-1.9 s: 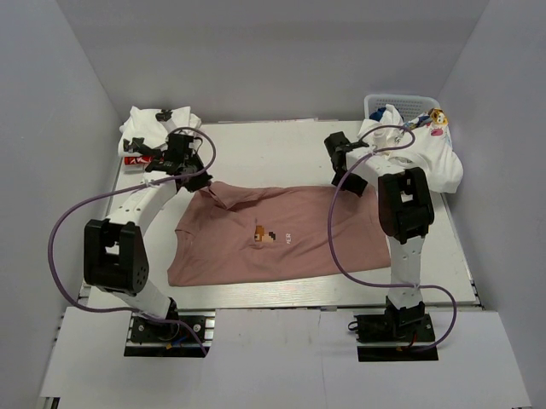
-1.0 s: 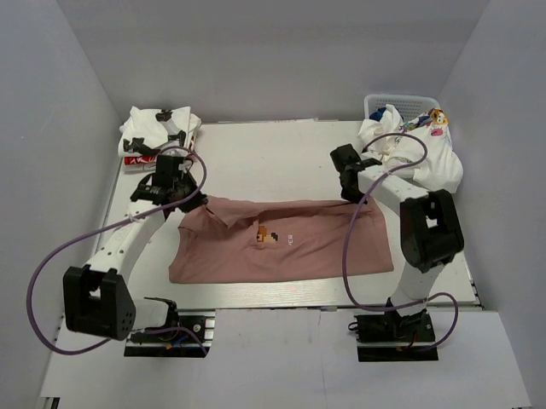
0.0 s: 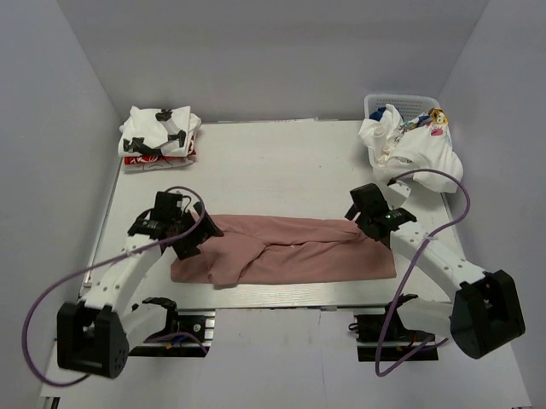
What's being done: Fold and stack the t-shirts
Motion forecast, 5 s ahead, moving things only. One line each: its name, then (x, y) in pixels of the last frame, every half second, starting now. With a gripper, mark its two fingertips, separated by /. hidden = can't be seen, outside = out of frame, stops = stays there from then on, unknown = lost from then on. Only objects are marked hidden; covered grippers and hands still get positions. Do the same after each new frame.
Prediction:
pink t-shirt: (282, 250) (283, 248) (284, 245) (282, 245) (274, 245) (269, 240) (276, 214) (283, 213) stops
robot's left gripper: (201, 250)/(222, 234) (209, 237)/(229, 221) (209, 236)/(228, 219) (205, 236)/(223, 217) (198, 236)/(217, 218) (193, 233)/(213, 216) (236, 150)/(253, 137) (266, 143)/(281, 134) (282, 135)/(298, 127) (266, 217)/(286, 223) (267, 287)/(293, 298)
robot's right gripper: (357, 214)/(381, 229) (371, 216)/(374, 218) (380, 192)/(380, 192) (394, 223)/(400, 228) (365, 208)/(388, 220) (337, 224)/(360, 231) (312, 263)/(333, 265) (286, 316)/(304, 305) (284, 271)/(308, 265) (325, 251)/(351, 258) (331, 263)/(357, 270)

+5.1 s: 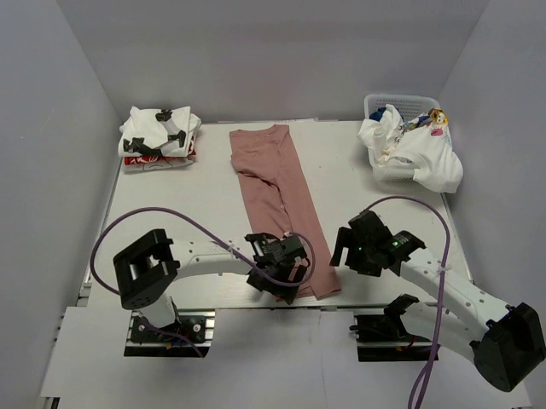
pink t-shirt: (283, 213) (283, 213) (282, 213) (277, 192) (275, 183) (274, 180) (274, 180) (272, 177) (270, 174) stops
robot's left gripper: (264, 289)/(290, 301) (275, 295)/(286, 299) (281, 295)/(281, 295) (274, 254)/(274, 254) (262, 200)/(262, 200) (252, 195)/(252, 195) (236, 184)/(262, 179) (209, 207)/(236, 199) (202, 218)/(229, 208) (229, 217)/(255, 214) (253, 222)/(266, 223)
robot's right gripper: (332, 263)/(358, 270) (332, 278)/(352, 284) (333, 283)/(333, 283) (318, 231)/(318, 231) (303, 182)/(303, 182) (291, 168)/(291, 168) (281, 167)/(302, 173) (280, 184)/(300, 177) (273, 170)/(295, 165) (292, 170)/(315, 170) (307, 194)/(329, 196)

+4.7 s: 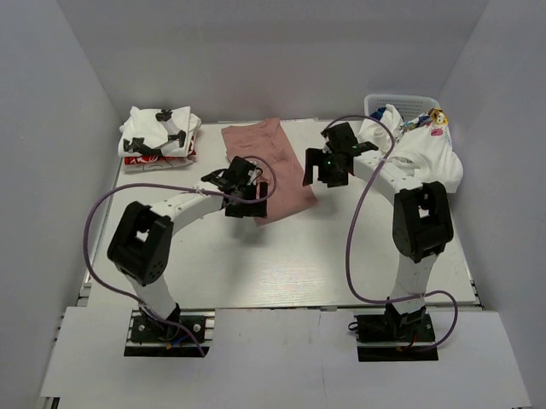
pink t-shirt: (269, 172) (269, 171) (267, 173) (270, 197) (273, 213) (266, 214) (258, 216) stops
robot's left gripper: (244, 216)/(266, 216) (258, 220)/(265, 220) (262, 220)/(262, 220) (264, 246)/(264, 246) (266, 238)/(266, 238) (243, 214)/(243, 214) (233, 207)/(233, 207) (233, 211)/(233, 211) (220, 212)/(245, 204) (219, 202)/(244, 201) (223, 212)/(238, 212)
robot's right gripper: (303, 184)/(326, 186) (307, 197)/(329, 199) (313, 205)/(315, 206) (324, 225)/(324, 225) (325, 208)/(325, 208) (302, 171)/(302, 171) (294, 194)/(301, 193) (282, 196)/(290, 191) (277, 203)/(286, 193) (276, 188)/(292, 185) (272, 204)/(289, 205)

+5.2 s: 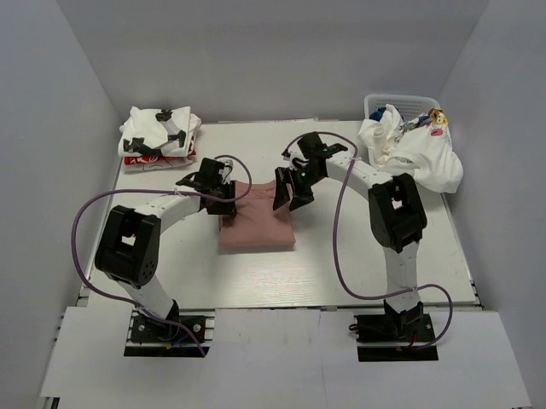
pink t-shirt: (257, 216) (257, 216) (257, 212) (258, 202) (255, 198) (255, 198) (255, 198) (255, 198) (252, 202) (248, 185) (250, 165)
robot's left gripper: (226, 212)/(236, 212) (233, 212)/(235, 212) (232, 197)/(234, 197) (231, 185)/(233, 185) (213, 191)/(236, 184) (211, 178)/(235, 168) (214, 189)/(234, 182) (223, 184)/(224, 184) (222, 185)/(223, 185) (214, 164)/(214, 164) (219, 145)/(220, 144)
robot's right gripper: (273, 208)/(289, 209) (280, 211)/(280, 211) (283, 197)/(283, 197) (284, 173)/(284, 173) (282, 182)/(301, 179) (294, 176)/(315, 171) (287, 170)/(307, 166) (267, 166)/(283, 160) (276, 177)/(276, 177) (273, 160)/(273, 160) (269, 132)/(269, 132)

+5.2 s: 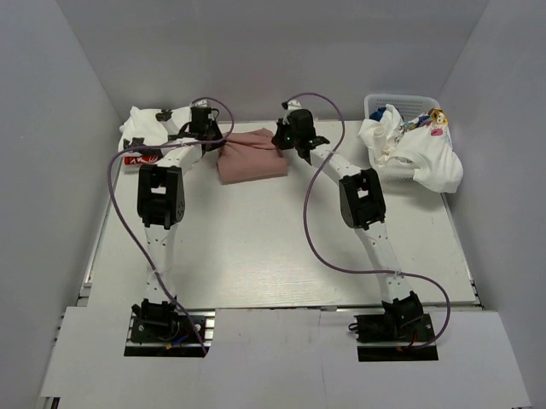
pink t-shirt: (252, 158) (251, 157) (253, 164) (267, 199) (278, 228) (277, 226) (274, 223) (270, 215) (263, 210) (263, 212) (258, 214)
robot's left gripper: (221, 142)/(222, 142) (210, 152)/(230, 142) (225, 151)/(245, 141) (241, 205)/(262, 197) (232, 209)/(256, 204) (242, 206)/(250, 205) (246, 196)/(246, 196) (240, 183)/(240, 183) (217, 188)/(241, 181) (244, 208)/(265, 200) (238, 227)/(259, 220)
robot's right gripper: (274, 139)/(274, 139) (269, 130)/(289, 126) (251, 158)/(268, 151) (275, 222)/(291, 209) (297, 215)/(319, 204) (306, 206)/(315, 204) (303, 200)/(303, 200) (303, 190)/(303, 190) (293, 183)/(312, 178) (276, 225)/(290, 220) (285, 231)/(299, 233)

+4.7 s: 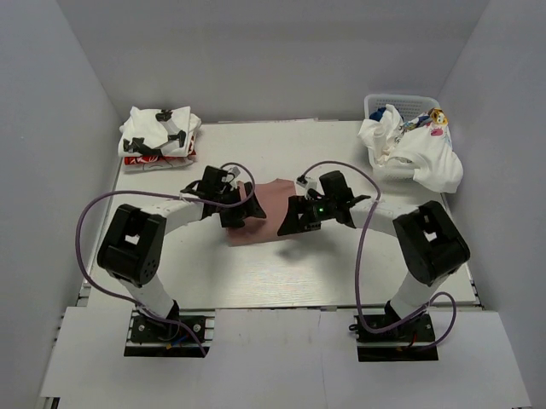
pink t-shirt: (263, 212) (255, 216) (255, 216) (255, 216) (255, 216) (259, 210) (240, 192) (218, 171) (195, 132) (178, 125) (164, 121)
robot's left gripper: (245, 224)/(265, 217) (229, 221)/(252, 213) (222, 216)/(246, 208) (211, 211)/(235, 200) (209, 220)/(232, 210) (230, 209)/(232, 208) (217, 174)/(219, 174) (195, 141)/(196, 141) (178, 101)/(180, 102) (150, 95)/(152, 95) (132, 104)/(134, 104)
robot's right gripper: (278, 232)/(291, 231) (286, 226)/(302, 227) (269, 222)/(283, 225) (273, 215)/(289, 216) (285, 211)/(303, 209) (292, 216)/(312, 213) (309, 219)/(332, 217) (323, 211)/(347, 210) (343, 199)/(368, 204) (342, 201)/(368, 206) (338, 197)/(364, 202)

